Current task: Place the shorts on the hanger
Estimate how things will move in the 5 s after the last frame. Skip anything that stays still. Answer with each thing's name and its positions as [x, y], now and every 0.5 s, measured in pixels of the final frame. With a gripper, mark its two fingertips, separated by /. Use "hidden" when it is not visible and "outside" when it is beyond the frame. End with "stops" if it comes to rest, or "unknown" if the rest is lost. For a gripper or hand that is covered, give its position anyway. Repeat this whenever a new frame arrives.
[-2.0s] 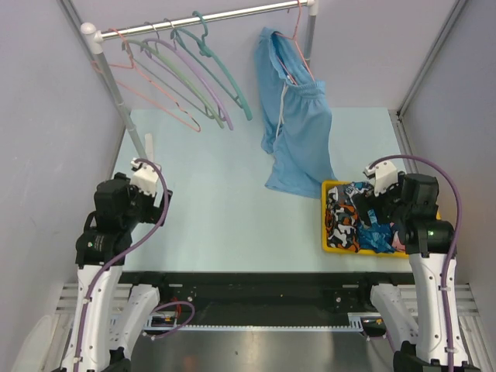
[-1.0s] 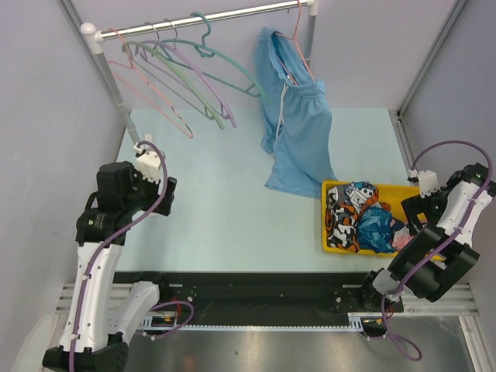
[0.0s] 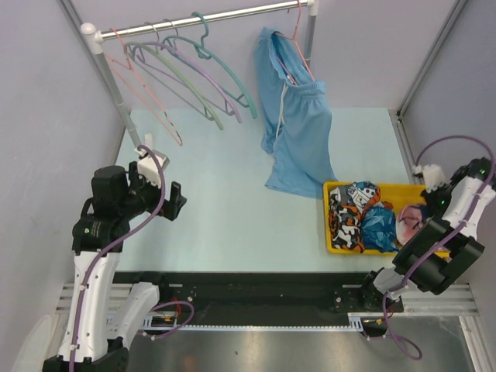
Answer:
pink patterned shorts: [416, 226] [342, 176] [279, 194] [247, 230] [246, 237] [248, 235] [249, 232] [248, 227] [244, 223] [242, 222] [239, 222]
robot's left gripper: [159, 185]/[185, 199] [164, 183]/[190, 201] [173, 198]/[193, 222] [186, 199]/[199, 227] [207, 214]/[211, 242] [237, 219]/[233, 249] [247, 239]/[246, 241] [249, 219]/[249, 219] [241, 221]/[241, 221] [238, 220]/[238, 220] [234, 222]/[237, 215]
robot's right gripper: [434, 221]/[434, 221] [372, 158]/[373, 158] [295, 193]/[296, 192] [262, 222]/[263, 222] [269, 210]/[280, 208] [275, 221]/[284, 215] [276, 221]/[285, 213] [281, 207]/[293, 189] [282, 241]/[283, 207] [252, 248]/[247, 225] [245, 207]/[245, 207]

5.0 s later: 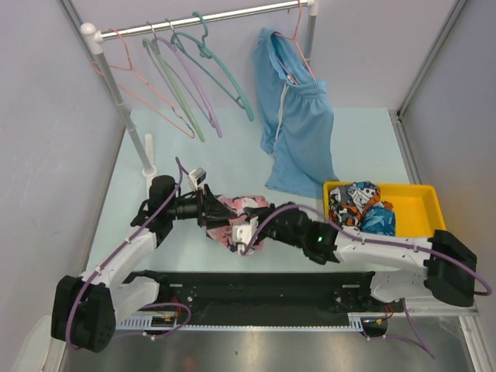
pink patterned shorts: [239, 222] [253, 227] [255, 230] [256, 234] [258, 233] [255, 229] [252, 229] [252, 229] [256, 219] [266, 197] [269, 195]
robot's left gripper: [234, 221]/[237, 216] [205, 203]/[219, 218] [221, 215]/[219, 245] [256, 225]/[244, 247] [258, 245]/[258, 245] [245, 211]/[245, 211] [241, 221]/[241, 221] [242, 222]/[242, 222] [243, 221]/[243, 221] [192, 172]/[192, 172] [189, 201]/[189, 201]
robot's right gripper: [245, 209]/[245, 209] [271, 213]/[271, 213] [268, 215]/[268, 215] [268, 224]/[268, 224] [269, 224]/[269, 224] [294, 228]/[293, 212] [299, 194]/[302, 170] [273, 215]/[269, 189] [258, 222]/[258, 222] [315, 143]/[315, 143] [314, 150]/[314, 150]

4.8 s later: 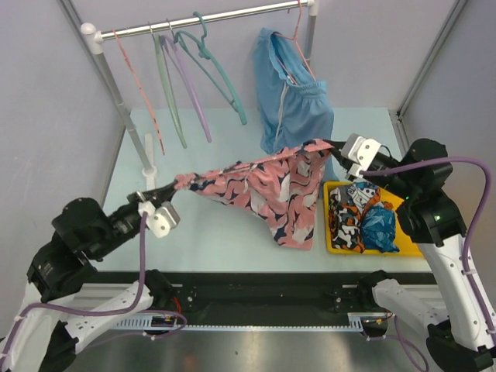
pink patterned shorts: [271, 187] [263, 215] [263, 220] stops
teal plastic hanger: [211, 68] [210, 69] [210, 70] [209, 71] [209, 71] [209, 72] [208, 73] [206, 74] [205, 74] [202, 74] [209, 72]
robot's left gripper: [178, 184]/[178, 184] [207, 229]/[208, 232] [227, 225]/[228, 249] [250, 224]/[249, 252] [251, 218]/[256, 233] [238, 208]/[238, 208] [236, 166]/[246, 188] [209, 87]/[236, 99] [202, 73]/[228, 75] [197, 72]/[221, 72] [209, 70]/[215, 70]
robot's right gripper: [324, 140]/[324, 140] [292, 195]/[292, 195] [287, 196]/[287, 196] [287, 187]/[287, 187] [288, 186]/[288, 186] [294, 194]/[294, 194] [292, 200]/[292, 200] [292, 195]/[292, 195] [295, 193]/[295, 193] stops

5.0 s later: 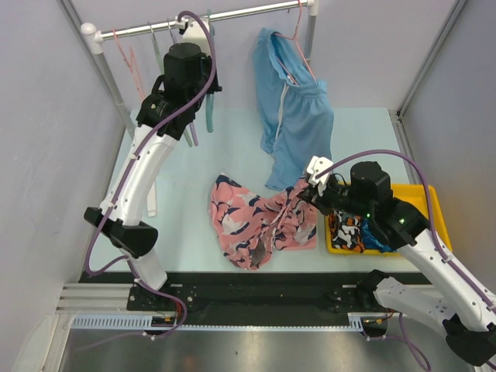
pink patterned shorts: [260, 222] [261, 221] [263, 219] [263, 218] [266, 217] [268, 215] stops
teal plastic hanger: [210, 72] [210, 63] [221, 88] [240, 146] [235, 198] [225, 210] [216, 220] [209, 227] [211, 219] stops
robot's left gripper: [210, 70]/[214, 70] [213, 59]/[214, 59] [212, 84]/[213, 84] [217, 157]/[218, 159] [212, 204]/[213, 206] [206, 216]/[206, 218] [201, 224]/[201, 225] [197, 228]/[197, 230] [196, 221]/[196, 223] [196, 222]/[197, 224] [197, 225]/[198, 227]
robot's right gripper: [298, 192]/[298, 192] [298, 191]/[298, 191] [300, 184]/[300, 184] [304, 181]/[304, 181] [314, 180]/[314, 180] [311, 177]/[311, 177] [312, 172]/[312, 172] stops

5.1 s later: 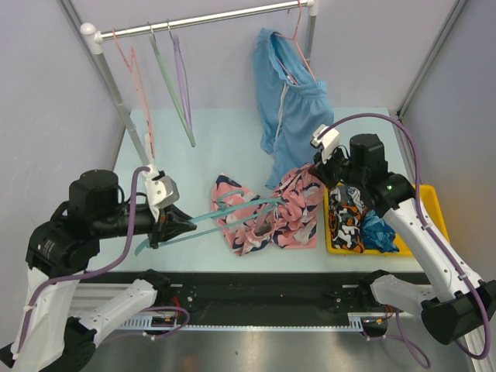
pink patterned shorts: [270, 212] [270, 212] [269, 214] [268, 216] [267, 216] [267, 217] [267, 218] stops
teal plastic hanger: [213, 217] [212, 213] [222, 208] [234, 206] [237, 204] [243, 209] [247, 211] [248, 210] [248, 213] [249, 213] [252, 203]
robot's left gripper: [196, 222]/[197, 224] [197, 217]/[197, 219] [214, 209]/[214, 210] [221, 213]/[222, 215] [221, 213]/[221, 214] [225, 220]/[225, 221] [229, 217]/[230, 218] [233, 218]/[233, 220] [233, 223]/[233, 224] [238, 218]/[238, 220] [238, 213]/[239, 216]
robot's right gripper: [311, 169]/[311, 169] [310, 170]/[310, 170] [304, 174]/[304, 174] [299, 185]/[299, 185] [300, 196]/[300, 195] [303, 194]/[303, 193] [302, 197]/[302, 196] [299, 202]/[300, 197] [300, 201]/[301, 192] [297, 209]/[297, 195] [293, 207]/[293, 206]

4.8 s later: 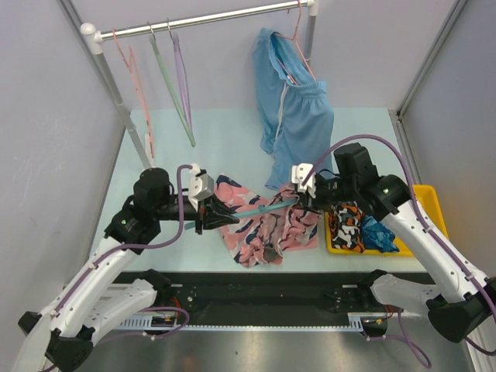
pink patterned shorts: [267, 222] [269, 219] [271, 217] [271, 216] [273, 219] [275, 220] stops
teal plastic hanger: [250, 212] [259, 183] [261, 168] [261, 166] [261, 180] [261, 191] [261, 193] [263, 201] [266, 212] [268, 215] [269, 216]
robot's left gripper: [240, 218]/[240, 220] [220, 186]/[229, 219] [224, 218]/[229, 244] [250, 231]/[247, 258] [254, 236]/[248, 255] [231, 237]/[226, 257] [264, 244]/[252, 265] [233, 252]/[233, 252] [208, 235]/[208, 235] [208, 238]/[208, 238] [208, 231]/[208, 231]
robot's right gripper: [293, 206]/[293, 197] [297, 193]/[297, 191] [304, 181]/[305, 179] [305, 181]/[306, 180] [306, 188]/[307, 186] [309, 197]/[309, 195] [306, 198]/[307, 196] [310, 203]/[311, 201] [314, 214]/[314, 212] [318, 213]/[318, 211] [320, 214]/[320, 212]

